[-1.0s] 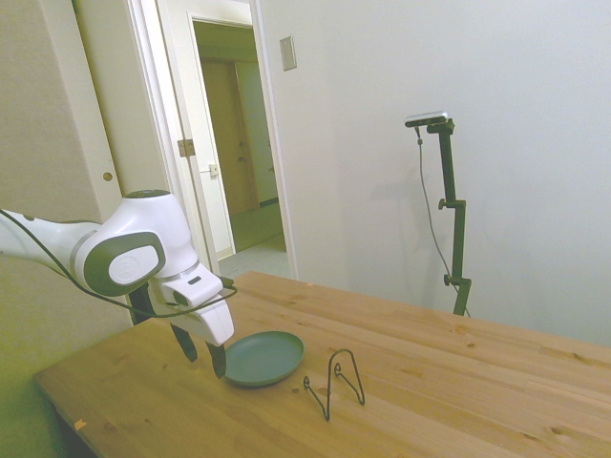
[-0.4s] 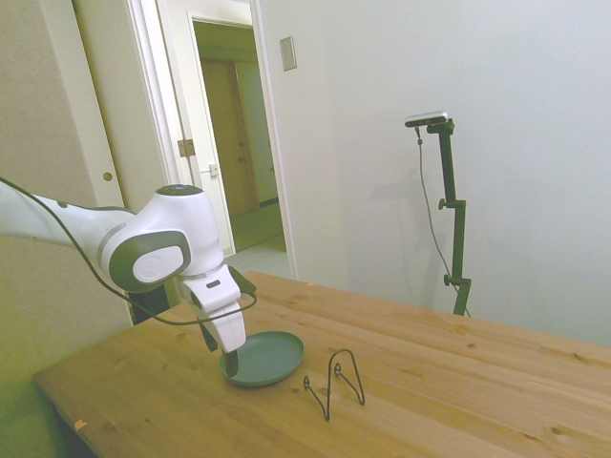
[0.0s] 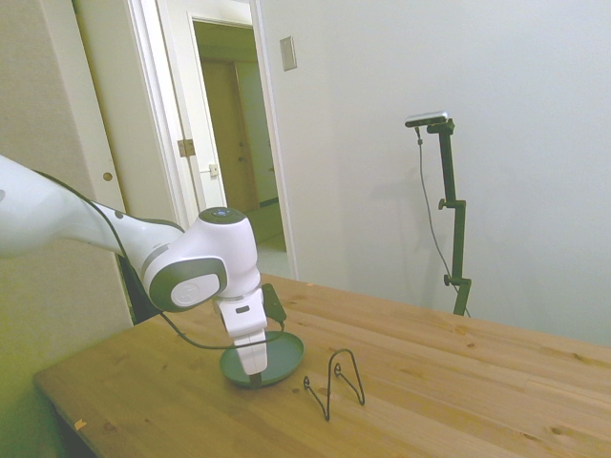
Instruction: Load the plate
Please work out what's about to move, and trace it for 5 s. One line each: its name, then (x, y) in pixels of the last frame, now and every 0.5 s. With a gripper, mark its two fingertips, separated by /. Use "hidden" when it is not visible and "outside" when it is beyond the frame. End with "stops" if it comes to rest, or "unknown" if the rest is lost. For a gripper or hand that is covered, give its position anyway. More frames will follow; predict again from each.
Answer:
green plate: (262, 359) (262, 359) (262, 359) (262, 359) (260, 358) (258, 355) (271, 349) (283, 344) (290, 333) (298, 327) (306, 317)
gripper: (255, 382)/(246, 352) (260, 378)/(252, 348) (264, 381)/(256, 351) (265, 387)/(257, 357) (264, 383)/(259, 364) (263, 376)/(262, 373) (266, 362)/(266, 362) (276, 347)/(276, 347) (291, 335)/(291, 335) (288, 335)/(288, 335) (293, 302)/(293, 302)

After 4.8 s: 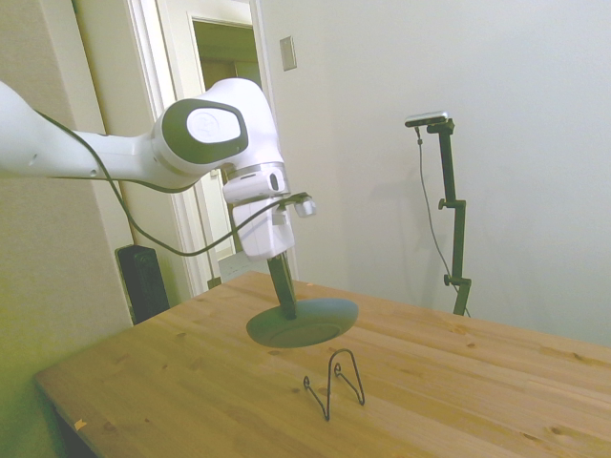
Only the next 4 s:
green plate: (303, 323) (310, 310) (317, 307) (325, 320) (324, 328) (324, 333) (326, 330) stops
gripper: (292, 309)/(292, 309) (298, 290)/(298, 290) (299, 282)/(299, 282) (309, 291)/(309, 291) (308, 301)/(308, 301) (309, 300)/(309, 300) (315, 292)/(315, 292) (318, 290)/(318, 290) (320, 299)/(320, 299)

